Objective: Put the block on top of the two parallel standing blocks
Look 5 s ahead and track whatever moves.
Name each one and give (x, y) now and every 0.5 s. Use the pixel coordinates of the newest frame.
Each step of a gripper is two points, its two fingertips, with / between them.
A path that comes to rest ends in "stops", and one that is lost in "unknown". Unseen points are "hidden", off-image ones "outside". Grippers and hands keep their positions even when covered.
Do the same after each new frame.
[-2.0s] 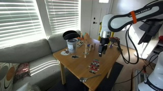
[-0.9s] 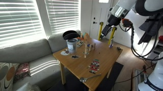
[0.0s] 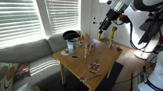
long wooden block: (86, 40) (86, 40) (86, 40) (86, 40) (86, 40) (86, 40) (86, 40) (87, 36) (97, 31) (102, 31) (106, 32)
gripper: (100, 29)/(100, 33) (98, 26)/(99, 30) (98, 30)/(98, 34) (94, 32)/(93, 34) (90, 37)/(89, 42) (87, 38)/(86, 43) (88, 39)/(87, 42) (87, 35)/(87, 37) (98, 30)/(98, 32) (104, 36)/(104, 38) (106, 36)/(107, 38)

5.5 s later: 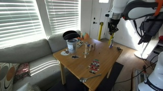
long wooden block: (110, 32) (107, 31) (103, 30) (100, 34) (99, 36) (98, 37) (97, 39) (96, 40) (94, 41) (93, 41) (92, 42)
gripper: (110, 32)/(111, 34) (107, 32)/(108, 33) (102, 30)/(105, 31) (100, 35)/(102, 36) (100, 36)/(102, 37) (98, 36)/(100, 37) (96, 38)/(98, 39) (96, 39)/(98, 40) (94, 39)/(96, 40) (94, 40)/(96, 41) (93, 42)/(95, 43)

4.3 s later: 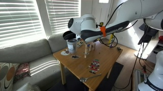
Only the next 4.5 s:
long wooden block: (93, 41) (92, 42) (91, 42) (91, 43) stops
gripper: (94, 40)/(96, 41) (93, 42)/(95, 43) (93, 42)/(94, 43) (95, 41)/(96, 42) (94, 41)/(96, 42) (93, 41)/(94, 42) (92, 42)/(94, 43) (93, 42)/(94, 43) stops

